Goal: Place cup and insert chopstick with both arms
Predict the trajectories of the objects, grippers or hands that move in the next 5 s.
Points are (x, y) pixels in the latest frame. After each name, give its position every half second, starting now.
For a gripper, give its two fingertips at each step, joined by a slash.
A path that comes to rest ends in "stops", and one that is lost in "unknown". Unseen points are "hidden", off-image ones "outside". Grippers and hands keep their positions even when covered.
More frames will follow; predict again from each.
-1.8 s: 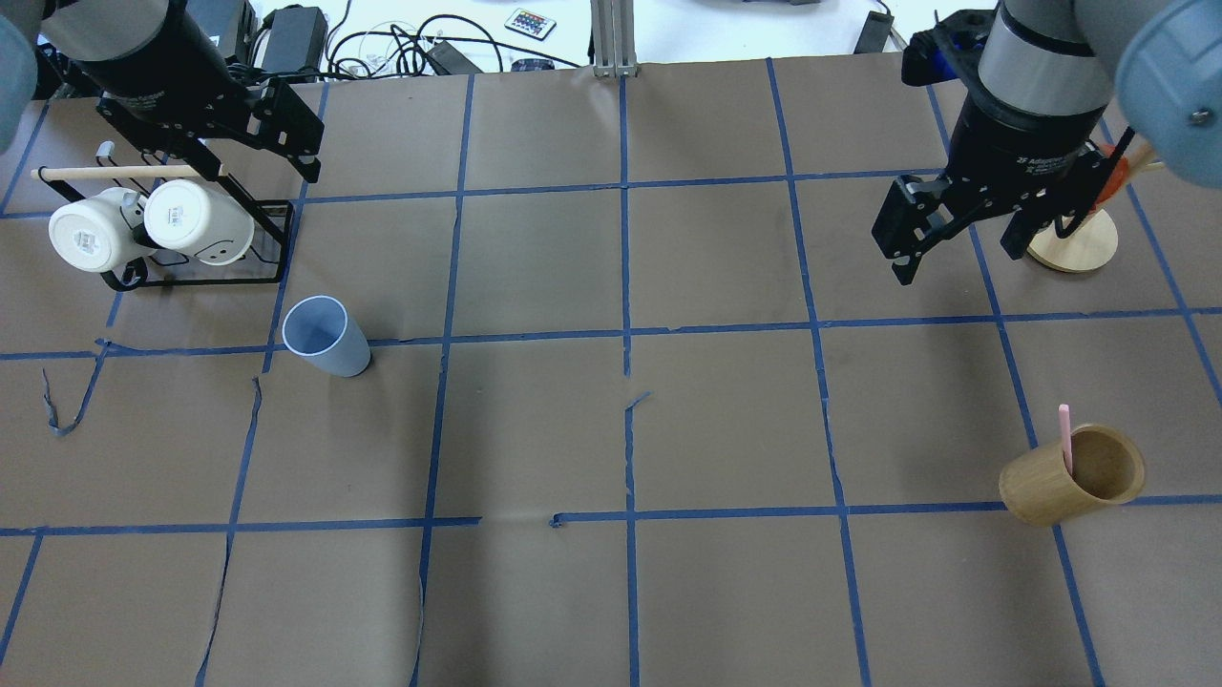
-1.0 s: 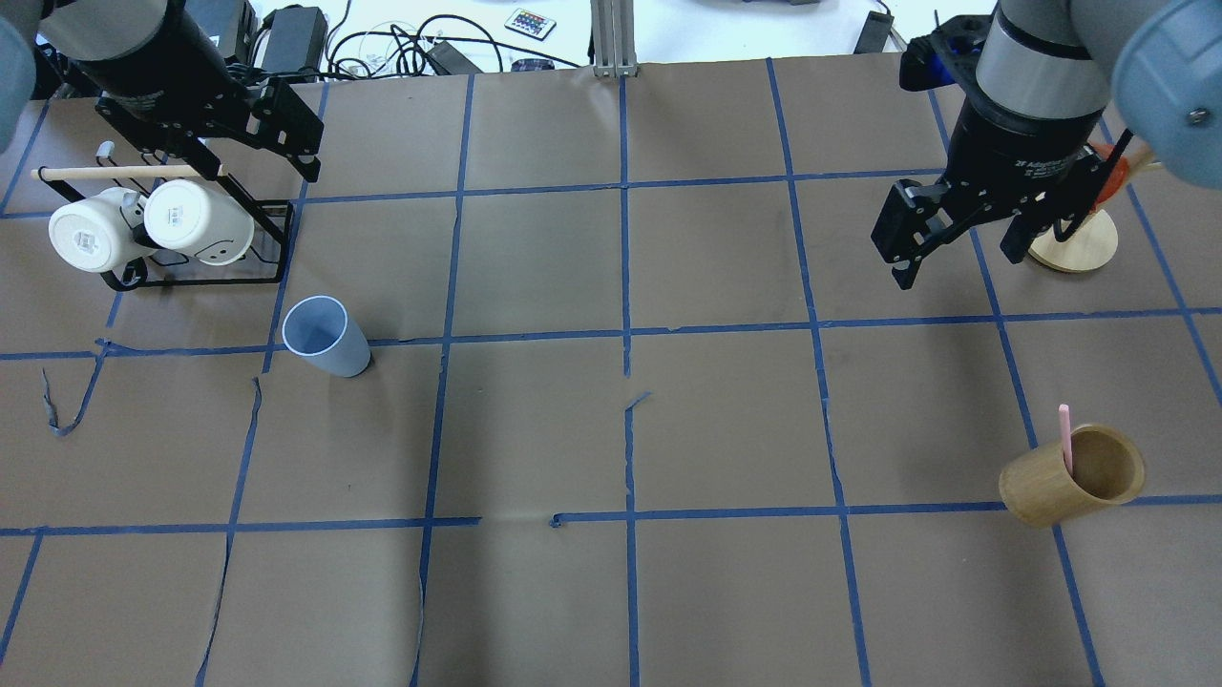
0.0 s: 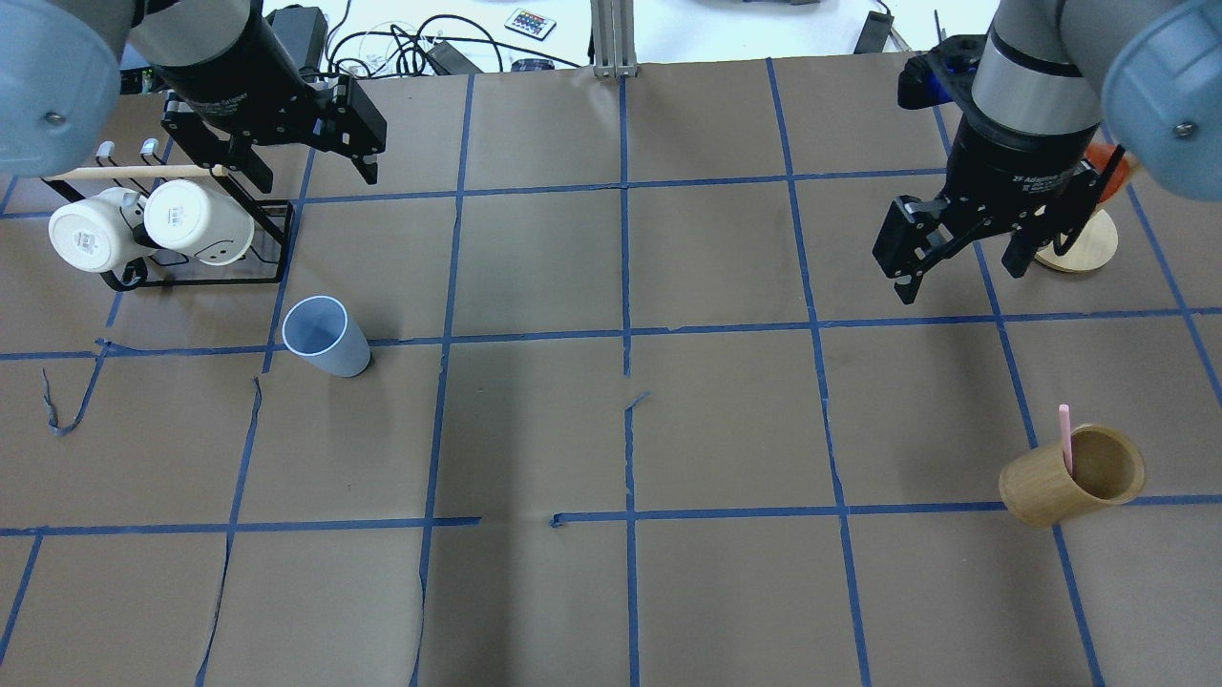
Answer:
light blue cup: (327, 336) (327, 336) (327, 336) (327, 336) (327, 336) (341, 327) (361, 316) (411, 304) (570, 289) (604, 285) (611, 283)
pink chopstick: (1067, 456) (1067, 456) (1067, 456) (1067, 456) (1067, 456) (1067, 456) (1067, 456) (1066, 454) (1061, 446) (1077, 425) (1108, 389)
robot's left gripper: (274, 185)/(369, 176) (270, 189)/(365, 183) (202, 252)/(283, 247) (226, 311)/(298, 307) (245, 325)/(312, 320) (274, 338)/(307, 335) (317, 326)/(321, 325) (430, 295)/(433, 294) (557, 291)/(560, 290) (580, 278)/(584, 277) (586, 287)/(589, 286)
robot's right gripper: (906, 295)/(1005, 272) (924, 288)/(1026, 265) (1017, 266)/(1129, 258) (1081, 316)/(1191, 324) (1046, 369)/(1150, 388) (1011, 387)/(1096, 418) (1023, 416)/(1084, 441) (1039, 424)/(1073, 439) (1050, 422)/(1063, 428) (1086, 398)/(1100, 404) (1127, 355)/(1143, 361)

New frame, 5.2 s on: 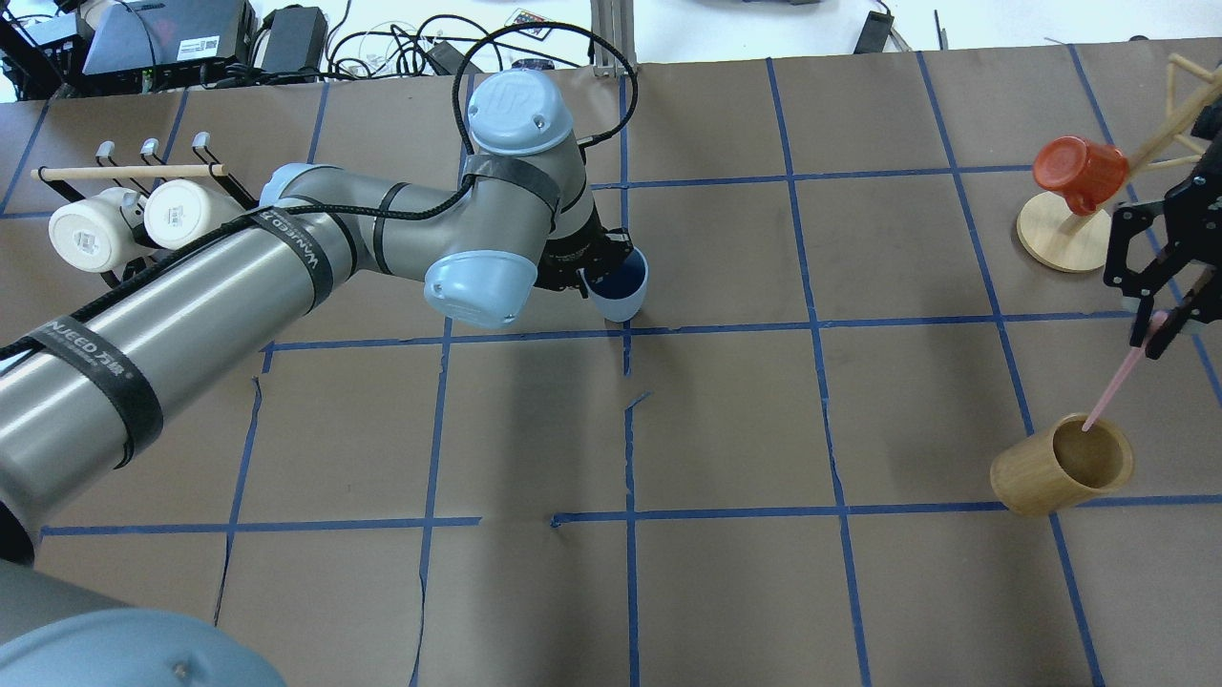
pink chopstick: (1123, 372) (1028, 332) (917, 284) (711, 193) (617, 170) (613, 192) (620, 210) (629, 223) (637, 235) stops
robot's left gripper: (583, 289)/(592, 286) (527, 243)/(593, 222) (342, 157)/(426, 147) (228, 133)/(322, 128) (222, 136)/(314, 133) (226, 144)/(319, 142) (230, 154)/(322, 150) (235, 157)/(329, 144) (278, 167)/(373, 150) (284, 172)/(379, 156) (285, 173)/(380, 157)
robot's right gripper: (1122, 334)/(1139, 342) (1042, 301)/(1057, 310) (869, 238)/(881, 247) (671, 146)/(679, 156) (594, 129)/(600, 139) (600, 166)/(606, 175) (597, 157)/(608, 177) (616, 118)/(657, 183) (761, 132)/(849, 171) (908, 158)/(1011, 157) (925, 206)/(1029, 195)

